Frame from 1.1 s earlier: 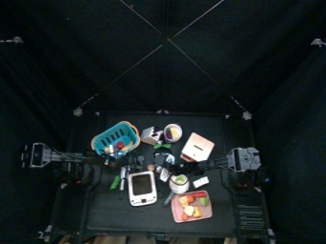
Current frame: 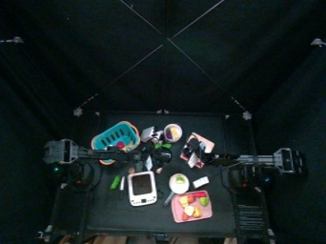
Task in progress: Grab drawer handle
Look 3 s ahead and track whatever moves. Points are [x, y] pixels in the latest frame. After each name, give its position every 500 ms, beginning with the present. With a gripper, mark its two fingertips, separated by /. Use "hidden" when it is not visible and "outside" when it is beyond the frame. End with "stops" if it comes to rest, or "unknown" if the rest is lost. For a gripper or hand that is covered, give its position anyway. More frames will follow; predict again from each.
robot's left gripper: [165, 157]/[167, 166] [177, 155]/[183, 162] [185, 158]/[191, 164] [189, 160]/[195, 166] [191, 160]/[197, 165] stops
robot's right gripper: [180, 153]/[183, 149] [194, 144]/[194, 143] [198, 144]/[199, 143] [200, 145]/[201, 144] stops

